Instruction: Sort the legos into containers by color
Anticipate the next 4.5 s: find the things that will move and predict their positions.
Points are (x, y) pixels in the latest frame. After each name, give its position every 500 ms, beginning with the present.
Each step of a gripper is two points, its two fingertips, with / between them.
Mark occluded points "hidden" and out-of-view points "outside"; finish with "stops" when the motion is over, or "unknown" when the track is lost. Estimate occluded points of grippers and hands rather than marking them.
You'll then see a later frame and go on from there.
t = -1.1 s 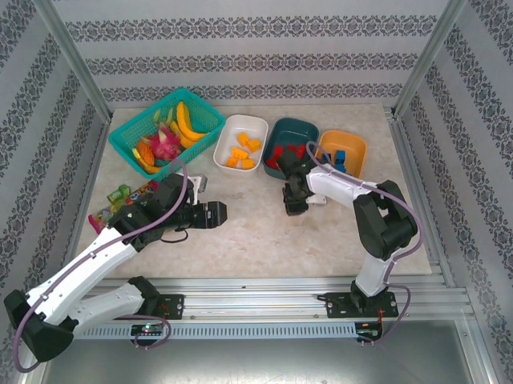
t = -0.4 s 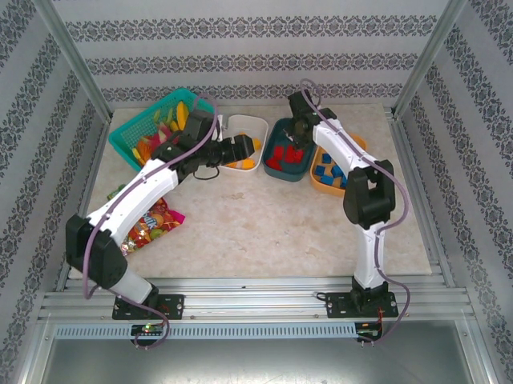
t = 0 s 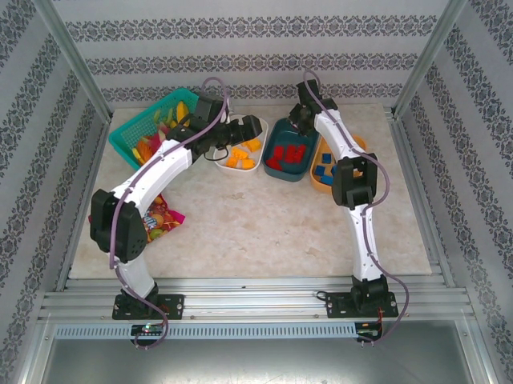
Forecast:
red lego brick: (294, 126) (293, 138) stops
robot's left gripper: (236, 137)/(258, 129) (236, 135)/(258, 126) (230, 133)/(255, 124) (206, 163)/(232, 154) (160, 198)/(190, 191) (141, 209)/(171, 208) (144, 192)/(172, 190) (150, 184)/(177, 182) stops
robot's right gripper: (293, 123)/(299, 128) (292, 135)/(300, 141) (292, 122)/(304, 132) (310, 134)/(332, 145) (347, 192)/(378, 202) (347, 205)/(377, 210) (342, 175)/(370, 180) (338, 177)/(365, 180) (334, 172)/(361, 174) (334, 173)/(361, 174)

